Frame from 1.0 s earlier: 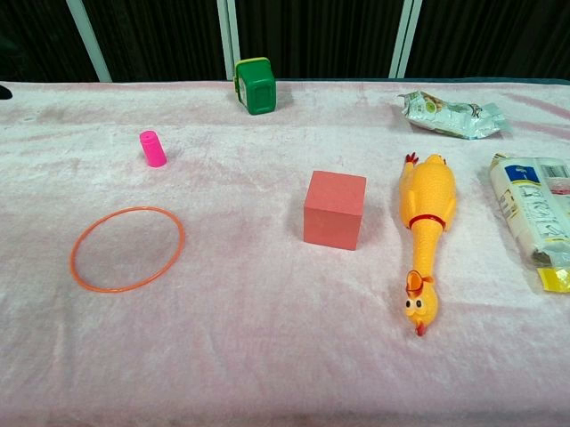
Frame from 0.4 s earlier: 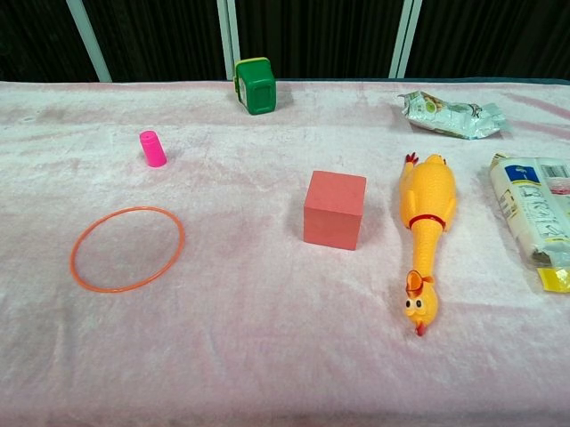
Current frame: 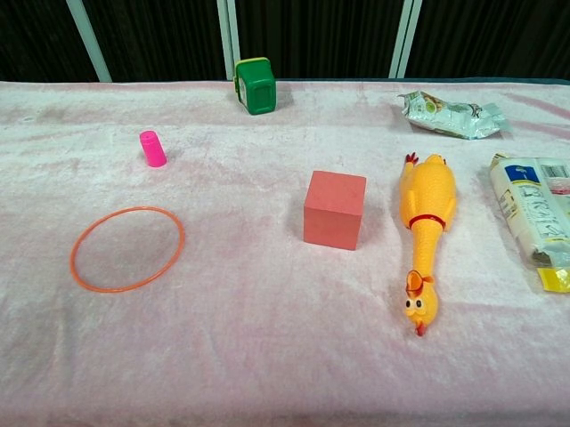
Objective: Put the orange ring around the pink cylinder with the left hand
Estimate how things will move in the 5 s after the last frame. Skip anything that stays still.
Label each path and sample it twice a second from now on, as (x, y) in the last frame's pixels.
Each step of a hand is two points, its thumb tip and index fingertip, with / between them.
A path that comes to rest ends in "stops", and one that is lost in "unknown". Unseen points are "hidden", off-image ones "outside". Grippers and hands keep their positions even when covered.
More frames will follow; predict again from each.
orange ring: (127, 249) (127, 249) (127, 249) (127, 249) (127, 249) (127, 249) (127, 249) (127, 249) (121, 248) (105, 236) (105, 220)
left robot hand: outside outside outside (9, 287)/(41, 246) (33, 285)/(58, 255) (64, 285)/(80, 266) (76, 288)/(89, 274) (81, 290)/(88, 281) (84, 290)/(86, 284) (78, 288)/(80, 282) (80, 272)/(82, 265)

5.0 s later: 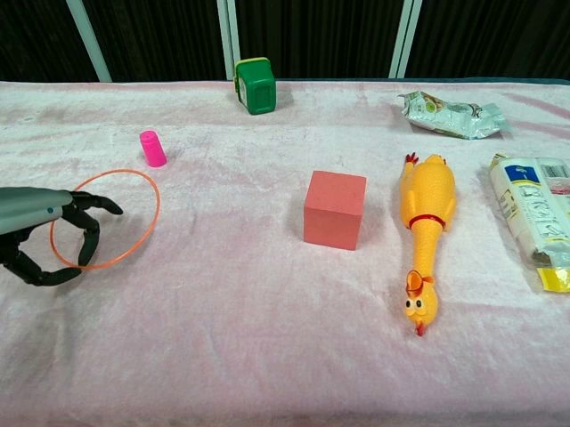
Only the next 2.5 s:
orange ring: (105, 219) (94, 124) (114, 118) (144, 138) (155, 162) (155, 162)
left robot hand: (80, 270)/(82, 264) (78, 169)/(79, 163) (104, 152)/(105, 147) (136, 165)/(137, 160) (140, 175)/(147, 168) (108, 146)/(115, 137)

